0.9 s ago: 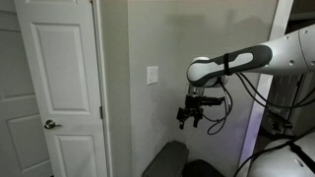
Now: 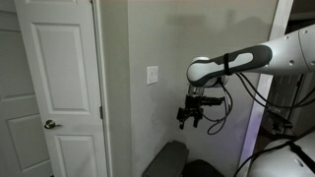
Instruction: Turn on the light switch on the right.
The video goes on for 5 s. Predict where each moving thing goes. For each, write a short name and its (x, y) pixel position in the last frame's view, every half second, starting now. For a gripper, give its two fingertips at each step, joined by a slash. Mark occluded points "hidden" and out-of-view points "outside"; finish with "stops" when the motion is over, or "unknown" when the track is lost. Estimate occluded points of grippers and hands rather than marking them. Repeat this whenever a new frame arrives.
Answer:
black robot gripper: (182, 129)/(195, 127) (182, 129)/(195, 127) (176, 125)/(189, 123) (170, 119)/(182, 118) (165, 110)/(173, 109) (161, 100)/(165, 100) (160, 92)/(161, 92) (159, 82)/(160, 82) (157, 75)/(158, 75) (156, 74)/(157, 74) (165, 84)/(167, 84)

